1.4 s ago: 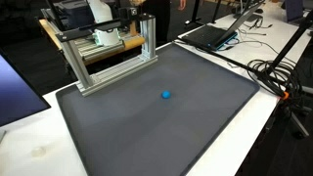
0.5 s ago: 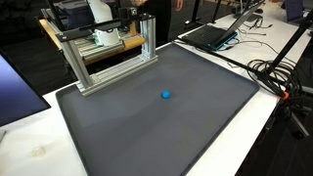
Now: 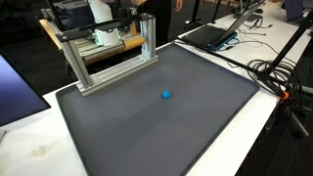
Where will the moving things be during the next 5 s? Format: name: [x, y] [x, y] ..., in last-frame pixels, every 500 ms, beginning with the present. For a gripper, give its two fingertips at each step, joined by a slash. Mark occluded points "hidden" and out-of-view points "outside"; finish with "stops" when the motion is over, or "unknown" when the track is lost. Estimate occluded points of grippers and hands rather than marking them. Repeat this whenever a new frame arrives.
gripper: outside outside outside outside [124, 8]/[141, 6] [124, 14]/[140, 12] [123, 16]/[139, 14] [122, 17]/[138, 15] [126, 17]/[135, 16] [127, 17]/[135, 16] [128, 15]/[137, 14]

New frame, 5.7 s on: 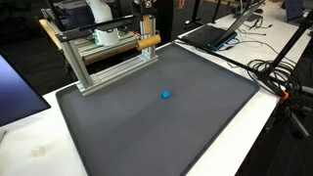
wooden roller: [148, 35] [164, 44] [169, 50] [170, 60] [169, 75] [169, 84] [169, 86] [168, 87] [168, 87] [169, 88] [170, 90]
gripper: [141, 11]/[150, 10] [159, 17]/[168, 15] [166, 26]/[175, 24] [163, 40]/[172, 37] [164, 59]/[173, 56] [165, 64]/[174, 61] [166, 68]/[174, 65] [166, 68]/[174, 65] stops

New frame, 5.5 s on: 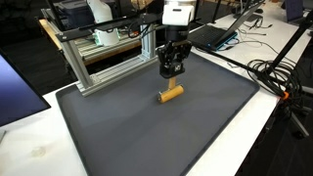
wooden roller: [171, 91] [173, 94] [171, 93] [168, 90] [167, 89] [166, 88] [163, 87] [163, 86] [167, 87] [164, 72] [162, 56]
gripper: [169, 73]/[177, 70] [170, 77]/[179, 74] [168, 75]/[177, 72] [167, 73]/[175, 70] [166, 72]/[175, 70] [165, 71]/[174, 68] [161, 70]/[169, 68] [161, 71]/[170, 68] [165, 69]/[174, 66] [162, 55]/[170, 51] [161, 28]/[165, 24]

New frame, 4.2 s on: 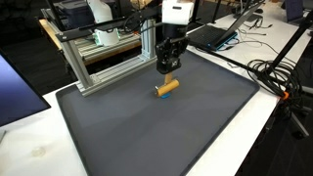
wooden roller: [167, 86] [162, 63] [163, 54] [164, 55] [165, 68] [169, 83] [165, 89] stops
gripper: [165, 68]/[174, 65] [160, 39]/[166, 36] [164, 27]/[166, 24] [165, 28]/[166, 25] [168, 46]/[166, 41] [173, 62]/[169, 57] [168, 70]/[165, 65] [171, 71]/[167, 66] [171, 71]/[167, 66] [169, 72]/[165, 67] [169, 72]/[164, 67]

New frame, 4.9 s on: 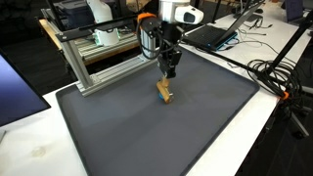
wooden roller: [165, 90] [164, 90] [163, 90] [163, 90] [165, 89] [167, 88] [167, 88] [167, 89] [166, 89] [156, 93] [153, 94]
gripper: [169, 72]/[165, 67] [168, 73]/[164, 67] [168, 73]/[163, 68] [170, 72]/[165, 67] [173, 71]/[167, 66] [175, 70]/[170, 65] [176, 70]/[170, 65] [175, 70]/[170, 65] [173, 71]/[168, 66] [167, 73]/[162, 68] [161, 77]/[157, 71]

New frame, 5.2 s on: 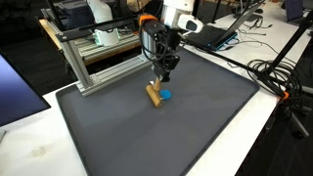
wooden roller: [155, 93] [158, 92] [160, 89] [168, 84] [175, 78] [179, 66] [177, 61] [172, 63] [165, 63] [165, 67] [169, 82]
gripper: [164, 76]/[159, 70] [167, 74]/[162, 69] [170, 72]/[165, 67] [182, 67]/[177, 62] [184, 66]/[178, 61] [183, 45]/[181, 39] [177, 37]/[180, 33] [170, 40]/[178, 37] [162, 41]/[173, 40] [162, 44]/[172, 43] [167, 66]/[177, 64]

